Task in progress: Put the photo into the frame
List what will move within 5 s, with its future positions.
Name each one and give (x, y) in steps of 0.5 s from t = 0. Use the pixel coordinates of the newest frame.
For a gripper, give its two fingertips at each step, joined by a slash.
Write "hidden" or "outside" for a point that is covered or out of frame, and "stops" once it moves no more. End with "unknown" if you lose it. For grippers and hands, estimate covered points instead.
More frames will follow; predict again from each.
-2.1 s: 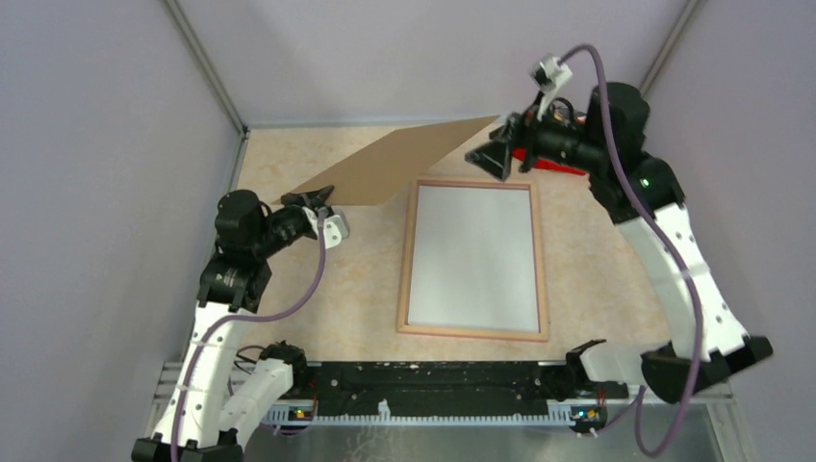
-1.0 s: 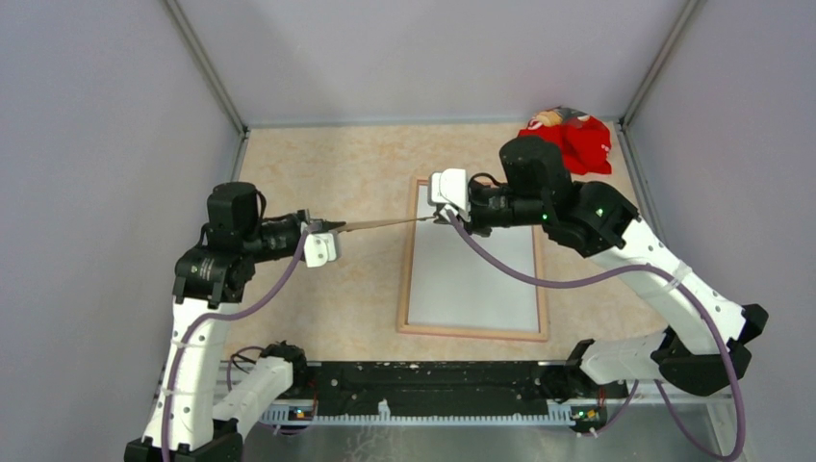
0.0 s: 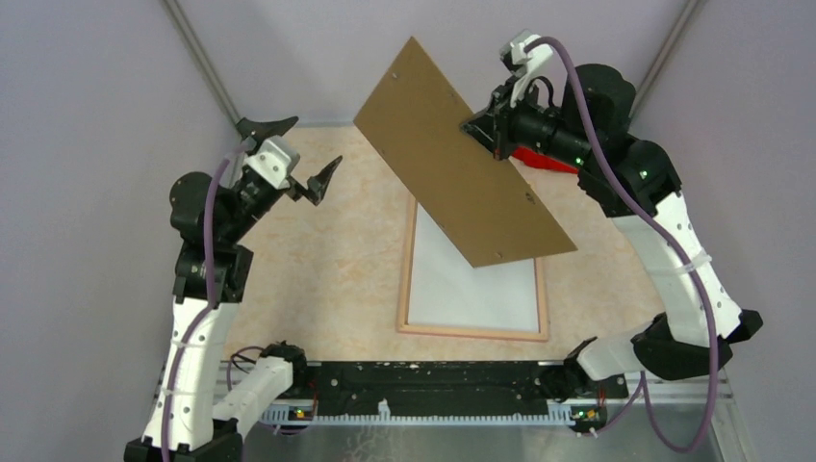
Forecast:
brown backing board: (462, 160) (489, 218) (486, 229) (485, 234) (483, 239) (479, 241) (475, 243) (471, 245) (457, 249) (441, 254) (438, 258)
wooden picture frame: (473, 258) (473, 258) (473, 258) (473, 258) (473, 258) (473, 258) (473, 258) (471, 258) (458, 258) (442, 259) (438, 260)
robot's left gripper: (300, 118)/(341, 154) (317, 147)/(350, 174) (332, 182)/(358, 207) (335, 192)/(359, 216) (337, 194)/(361, 218) (337, 195)/(360, 219) (337, 197)/(360, 221) (336, 199)/(359, 224) (336, 200)/(358, 226) (332, 209)/(355, 233) (331, 211)/(354, 234)
robot's right gripper: (462, 122)/(462, 122) (523, 163)/(523, 163) (536, 184)/(536, 184) (538, 193)/(538, 193) (534, 198)/(534, 198) (526, 203)/(526, 203) (520, 206)/(520, 206) (517, 206)/(517, 206) (511, 210)/(511, 210) (477, 214)/(480, 218) (460, 212)/(486, 226)

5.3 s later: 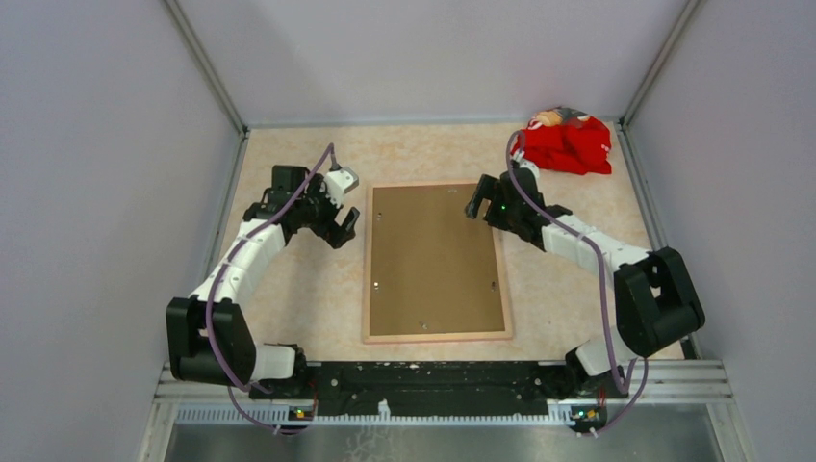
robot's left gripper: (330, 211)/(354, 234) (333, 218)/(355, 240) (348, 243)/(361, 256) (359, 254)/(365, 258) (362, 252)/(370, 258) (365, 257)/(370, 259) (366, 257)/(370, 259) (366, 257)/(369, 259) (365, 257)/(369, 259) (364, 255)/(368, 258) (363, 224)/(367, 227)
robot's right gripper: (467, 209)/(499, 220) (466, 185)/(497, 196) (401, 255)/(421, 253) (378, 283)/(396, 278) (367, 288)/(384, 281) (365, 291)/(380, 284) (362, 292)/(376, 286) (361, 293)/(373, 287) (360, 294)/(371, 288) (365, 285)/(377, 278) (386, 225)/(405, 222)

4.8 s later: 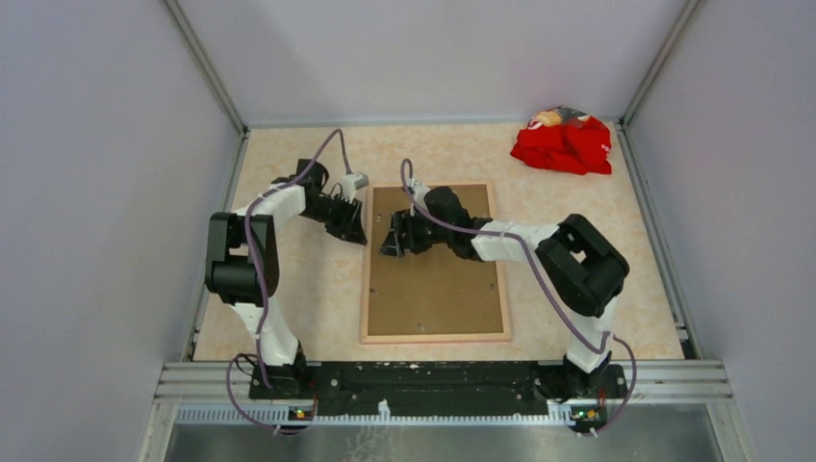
robot's left gripper: (361, 239)/(366, 242) (366, 232)/(370, 233) (367, 234)/(369, 234) (367, 234)/(369, 234) (367, 234)/(368, 234) (367, 234)/(368, 234) (367, 234)/(368, 234) (367, 234)/(368, 234) (355, 237)/(359, 239) (357, 263)/(362, 269) (364, 274)/(369, 282)
robot's right gripper: (380, 251)/(397, 245) (377, 215)/(395, 213) (371, 219)/(386, 218) (367, 219)/(381, 218) (364, 217)/(377, 217) (363, 217)/(376, 217) (363, 219)/(374, 218) (362, 220)/(372, 218) (380, 205)/(401, 203) (475, 209)/(502, 221) (433, 182)/(460, 189)

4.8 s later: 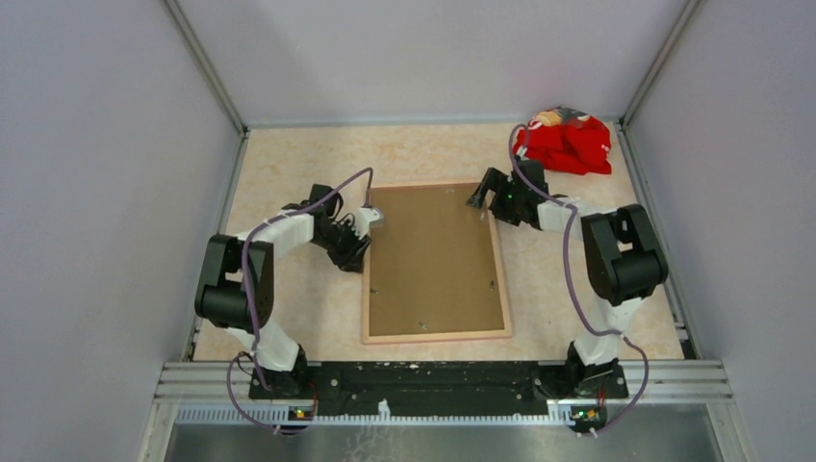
robot's left gripper: (358, 264)/(363, 271) (375, 290)/(379, 300) (375, 265)/(380, 289) (328, 186)/(340, 194) (330, 213)/(340, 218) (331, 250)/(338, 258) (330, 240)/(338, 248) (346, 247)/(350, 249) stops
robot's right gripper: (467, 203)/(492, 215) (408, 173)/(434, 178) (424, 175)/(454, 181) (481, 255)/(512, 269) (485, 264)/(515, 280) (491, 240)/(520, 255) (482, 207)/(512, 219) (397, 222)/(423, 229) (361, 229)/(382, 236) (350, 228)/(369, 235) (346, 227)/(365, 233)

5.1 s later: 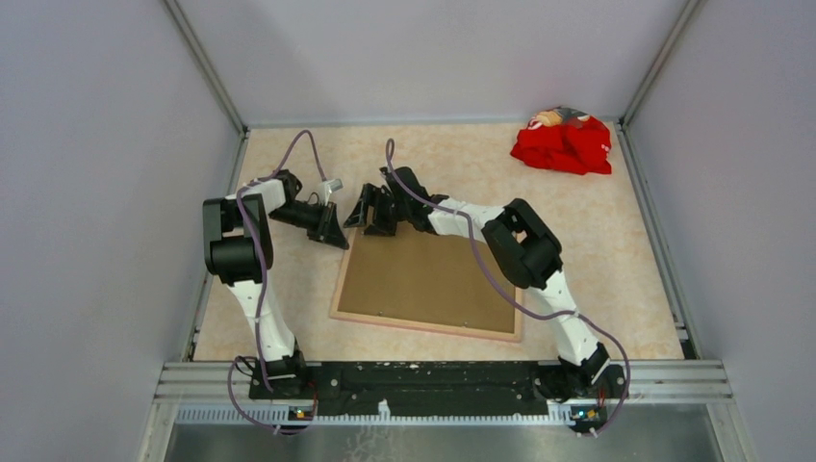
robot's left gripper: (348, 246)/(349, 247) (348, 247)/(349, 247) (348, 247)/(349, 247) (348, 247)/(349, 247) (347, 247)/(348, 247) (348, 247)/(348, 247) (347, 247)/(348, 247) (338, 248)/(340, 249) (331, 267)/(333, 269) (345, 285)/(346, 287) (353, 326)/(356, 333)
robot's right gripper: (345, 227)/(364, 233) (343, 226)/(361, 232) (341, 227)/(358, 232) (340, 227)/(356, 232) (343, 225)/(360, 230) (344, 227)/(361, 231) (341, 231)/(358, 234) (365, 216)/(387, 222) (501, 218)/(528, 236) (494, 224)/(522, 240) (445, 180)/(473, 190)

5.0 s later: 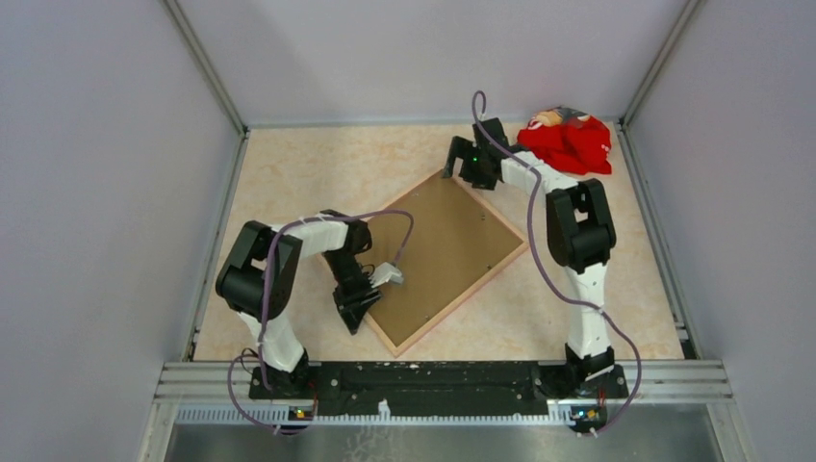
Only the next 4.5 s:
robot's left gripper: (353, 323)/(355, 332) (341, 235)/(345, 242) (324, 227)/(328, 229) (335, 252)/(338, 254) (338, 265)/(342, 268) (345, 266)/(347, 267) stops
robot's right gripper: (441, 178)/(470, 186) (462, 186)/(494, 194) (471, 266)/(499, 279) (472, 239)/(496, 258) (467, 200)/(493, 214) (387, 263)/(414, 263) (350, 276)/(373, 276) (340, 273)/(362, 274) (336, 272)/(357, 273) (333, 271)/(354, 272)

